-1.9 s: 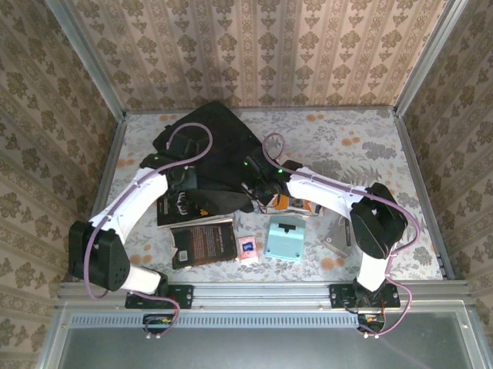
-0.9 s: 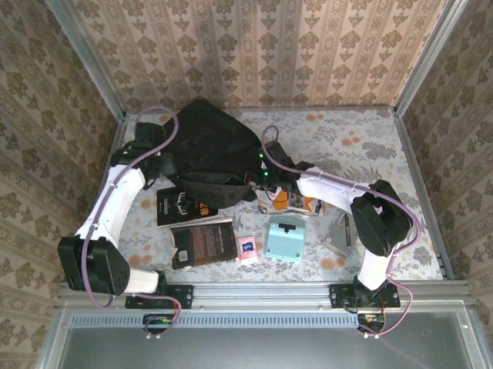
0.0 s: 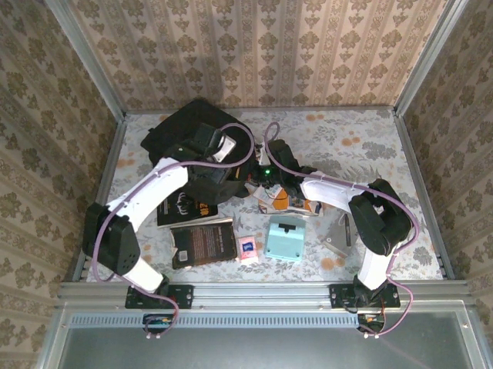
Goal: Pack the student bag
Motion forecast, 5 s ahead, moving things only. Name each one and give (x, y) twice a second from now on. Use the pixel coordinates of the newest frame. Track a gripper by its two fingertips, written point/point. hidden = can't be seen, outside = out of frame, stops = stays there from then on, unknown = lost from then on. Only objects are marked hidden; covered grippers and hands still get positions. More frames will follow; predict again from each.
black backpack: (200, 152) (202, 155) (203, 156) (203, 156) (203, 158) (204, 158) (205, 158) (204, 158) (198, 157) (184, 154) (179, 153)
left gripper: (230, 180)/(223, 184) (216, 169)/(213, 174) (209, 162)/(207, 167) (219, 167)/(218, 171) (230, 148)/(230, 152) (236, 145)/(234, 150) (232, 146)/(231, 150) (219, 143)/(218, 147) (197, 134)/(198, 138) (179, 125)/(181, 128) (182, 125)/(183, 128)
right gripper: (236, 174)/(236, 178) (241, 167)/(241, 171) (238, 154)/(238, 158) (236, 159)/(237, 163) (231, 145)/(231, 150) (231, 141)/(232, 147) (230, 137)/(234, 149) (233, 138)/(235, 150) (251, 151)/(251, 162) (255, 151)/(256, 163) (243, 138)/(244, 150)

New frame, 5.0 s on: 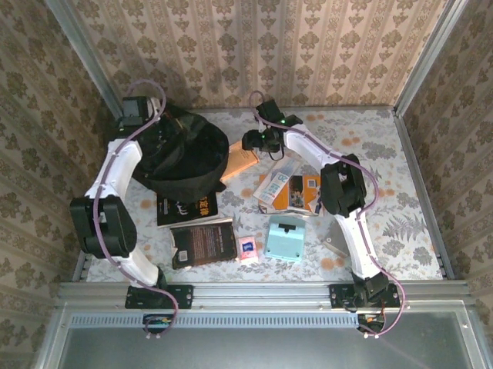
black backpack: (179, 153) (174, 151) (181, 153) (186, 155) (190, 156) (194, 158) (199, 157) (205, 154) (211, 151) (202, 152) (195, 156)
clear flat stationery pack: (276, 181) (276, 181) (267, 173) (262, 166) (261, 158) (260, 151) hidden hidden hidden hidden (185, 168)
small pale orange notebook: (238, 160) (240, 158) (246, 153) (248, 149) (248, 148) (247, 147) hidden hidden hidden hidden hidden
left gripper: (182, 125)/(183, 128) (213, 138)/(213, 141) (228, 149)/(228, 153) (233, 151)/(233, 155) (223, 138)/(223, 141) (213, 124)/(213, 128) (211, 117)/(211, 120) (213, 112)/(213, 116) (215, 108)/(215, 112) (199, 107)/(200, 111) (192, 112)/(193, 116)
right gripper: (243, 138)/(244, 150) (278, 158)/(282, 168) (269, 161)/(277, 171) (264, 160)/(272, 169) (263, 154)/(269, 160) (263, 148)/(266, 152) (251, 146)/(252, 149) (231, 147)/(233, 151) (212, 148)/(213, 152) (202, 144)/(211, 153) (202, 154)/(216, 167)

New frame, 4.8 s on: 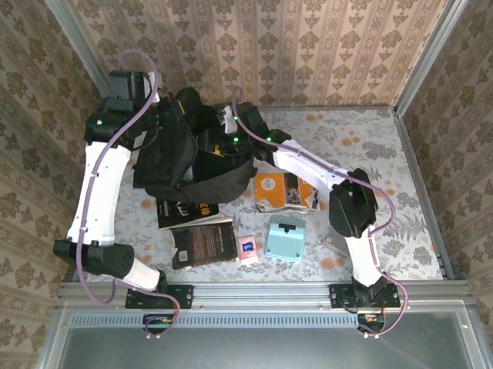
black backpack: (193, 153) (197, 161) (201, 169) (204, 178) (203, 176) (203, 176) (203, 176) (202, 173) (196, 166) (193, 161) (190, 169)
clear flat stationery pack: (185, 168) hidden hidden hidden hidden hidden hidden hidden (185, 183) (183, 175) hidden
pink tissue packet: (247, 250) (247, 250) (247, 250) (247, 250) (247, 250) (250, 251) (255, 245) (250, 191) (219, 165) (210, 158) hidden
left gripper: (188, 107)/(189, 111) (198, 120)/(198, 124) (207, 133)/(208, 137) (217, 146)/(218, 150) (215, 145)/(216, 148) (215, 145)/(216, 148) (215, 145)/(216, 149) (213, 133)/(214, 137) (206, 122)/(206, 126) (198, 113)/(199, 117) (196, 120)/(197, 124)
right gripper: (197, 141)/(212, 154) (210, 173)/(223, 186) (223, 206)/(233, 219) (236, 238)/(244, 251) (233, 244)/(250, 254) (239, 249)/(250, 253) (242, 245)/(250, 250) (243, 190)/(246, 194) (212, 158)/(216, 163) (198, 149)/(202, 155) (192, 149)/(195, 160)

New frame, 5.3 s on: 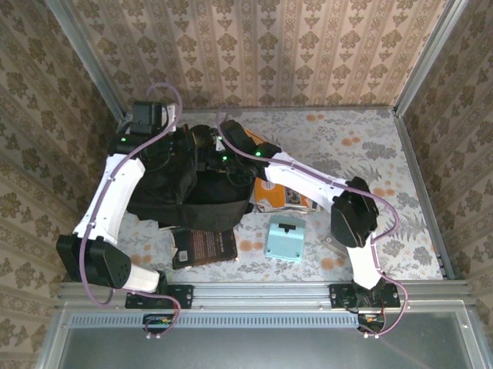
light blue calculator: (285, 238) (285, 238) (285, 238) (285, 238) (284, 238) (277, 238) (273, 238) (273, 240) (272, 239) (273, 236) (275, 225)
left gripper: (200, 138)/(200, 142) (225, 160)/(225, 165) (257, 168)/(253, 182) (273, 202)/(261, 212) (275, 218)/(249, 221) (275, 218)/(249, 220) (274, 217)/(248, 219) (272, 217)/(245, 219) (273, 222)/(246, 223) (273, 221)/(245, 222) (270, 202)/(250, 211)
right gripper: (196, 155)/(197, 168) (263, 181)/(263, 193) (286, 220)/(287, 231) (283, 224)/(294, 233) (286, 225)/(308, 234) (285, 222)/(305, 234) (283, 223)/(303, 236) (281, 227)/(302, 239) (279, 226)/(298, 239) (281, 225)/(296, 235) (284, 212)/(293, 221)

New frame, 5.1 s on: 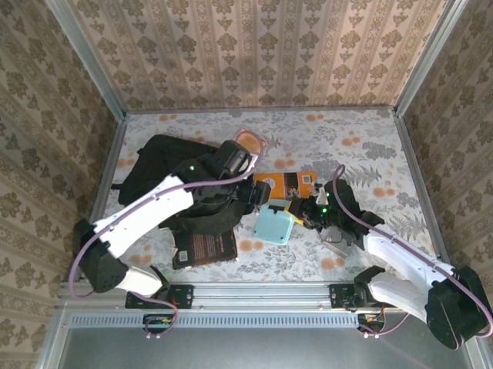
light blue calculator: (275, 222) (271, 186) (270, 183) (268, 180) (257, 167) (242, 167) (257, 179) (258, 182) (260, 184) (283, 192) (303, 192)
left gripper: (269, 198)/(252, 208) (255, 199)/(251, 206) (257, 193)/(255, 202) (258, 187)/(259, 198) (248, 171)/(250, 175) (230, 174)/(230, 177) (241, 182)/(240, 184) (243, 184)/(241, 187) (244, 187)/(243, 189) (236, 173)/(233, 185) (257, 197)/(246, 205)
right gripper: (284, 209)/(293, 218) (284, 176)/(293, 188) (284, 173)/(292, 187) (283, 170)/(291, 186) (283, 168)/(290, 184) (284, 178)/(293, 191) (279, 184)/(282, 188) (276, 184)/(279, 188) (273, 185)/(276, 188) (295, 195)/(297, 198) (315, 200)/(317, 203)

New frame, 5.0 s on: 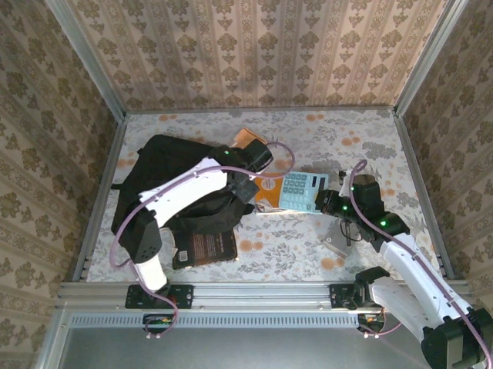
black backpack: (185, 184) (185, 184) (191, 189) (195, 194) (194, 188) (196, 182) (196, 184) stops
light blue calculator: (303, 192) (305, 193) (284, 190) (247, 178) (222, 186) hidden hidden hidden hidden hidden hidden
left gripper: (257, 197)/(246, 205) (247, 198)/(244, 201) (220, 176)/(217, 179) (198, 163)/(196, 167) (201, 155)/(200, 159) (210, 150)/(209, 154) (210, 151)/(209, 154) (210, 151)/(209, 155) (216, 158)/(216, 162) (225, 163)/(225, 167) (226, 164)/(226, 168)
right gripper: (315, 200)/(317, 203) (317, 201)/(318, 204) (296, 194)/(298, 197) (260, 177)/(262, 180) (233, 183)/(235, 186) (194, 171)/(196, 175) (207, 171)/(209, 177) (220, 171)/(222, 180) (272, 169)/(275, 181) (324, 202)/(337, 211) (324, 214)/(344, 228)

